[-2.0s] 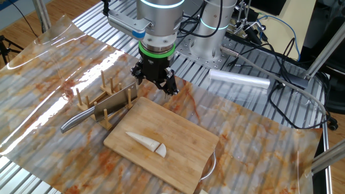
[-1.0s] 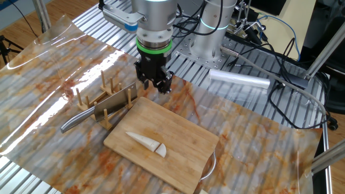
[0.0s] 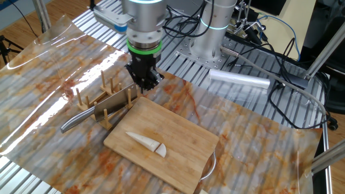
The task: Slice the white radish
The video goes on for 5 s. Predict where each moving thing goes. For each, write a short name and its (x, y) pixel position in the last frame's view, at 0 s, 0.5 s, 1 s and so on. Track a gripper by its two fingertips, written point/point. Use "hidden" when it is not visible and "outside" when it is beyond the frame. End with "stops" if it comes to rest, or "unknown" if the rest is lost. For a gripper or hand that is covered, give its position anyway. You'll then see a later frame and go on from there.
gripper: (144, 93)/(144, 93) (136, 98)/(132, 95) (126, 101)/(121, 98) (118, 100)/(109, 95) (113, 102)/(104, 96) (112, 103)/(103, 98) (112, 103)/(103, 98) (112, 103)/(103, 98) (112, 103)/(103, 98) (109, 102)/(105, 99) (108, 104)/(100, 99)

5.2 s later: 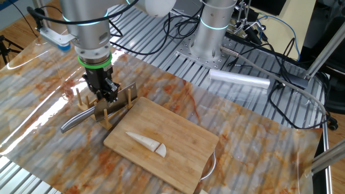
gripper: (109, 104)/(100, 99) (109, 106)/(102, 102) (109, 107)/(104, 104) (109, 108)/(105, 106) (109, 110)/(105, 107) (109, 110)/(105, 108) (108, 109)/(108, 108) (108, 109)/(108, 109) (111, 110)/(106, 107) (114, 112)/(102, 104) (114, 112)/(102, 104)

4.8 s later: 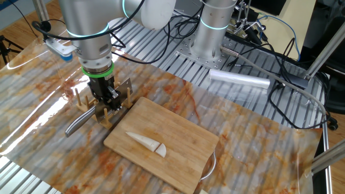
steel cleaver: (104, 106) (104, 106) (104, 106) (104, 106) (104, 106) (104, 107) (104, 107) (104, 107) (106, 107) (106, 103) (109, 93)
gripper: (114, 112)/(103, 104) (113, 113)/(102, 104) (114, 112)/(103, 104) (113, 113)/(102, 104) (113, 113)/(103, 104) (114, 113)/(103, 104) (115, 114)/(104, 105) (113, 113)/(106, 108) (110, 111)/(109, 110) (110, 108)/(109, 108) (113, 98)/(112, 98)

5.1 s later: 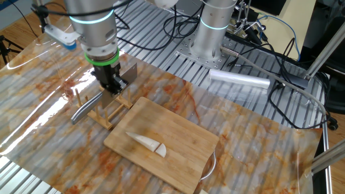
steel cleaver: (110, 91) (124, 87) (139, 94) (154, 109) (158, 121) (144, 123) (133, 122) (126, 120) (127, 118) (129, 116) (137, 116)
gripper: (115, 95)/(115, 95) (129, 90)/(129, 90) (150, 100)/(149, 100) (161, 117)/(161, 117) (161, 123)/(160, 122) (142, 125)/(142, 125) (132, 121)/(132, 121) (129, 121)/(129, 121) (129, 121)/(129, 120) (132, 118)/(132, 118) (142, 118)/(142, 118)

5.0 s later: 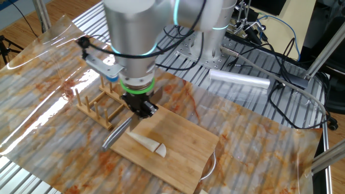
steel cleaver: (137, 116) (146, 121) (149, 128) (150, 133) (150, 136) (151, 136) (151, 137) (151, 137) (151, 142) stops
gripper: (140, 118)/(140, 118) (150, 123)/(149, 123) (153, 131)/(153, 131) (154, 136)/(154, 136) (154, 138)/(154, 138) (154, 138)/(154, 138) (155, 139)/(154, 139) (154, 140)/(154, 140) (154, 145)/(154, 145) (154, 145)/(154, 145) (150, 142)/(150, 142)

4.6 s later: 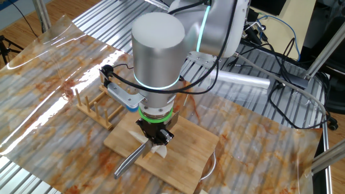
steel cleaver: (151, 143) (150, 141) (148, 139) (147, 136) (153, 133) (163, 136) (167, 139) (171, 143) stops
gripper: (154, 144)/(154, 144) (150, 142)/(150, 142) (150, 140)/(150, 140) (151, 136)/(151, 136) (157, 132)/(157, 132) (166, 139)/(166, 139) (168, 146)/(167, 146) (174, 148)/(174, 148) stops

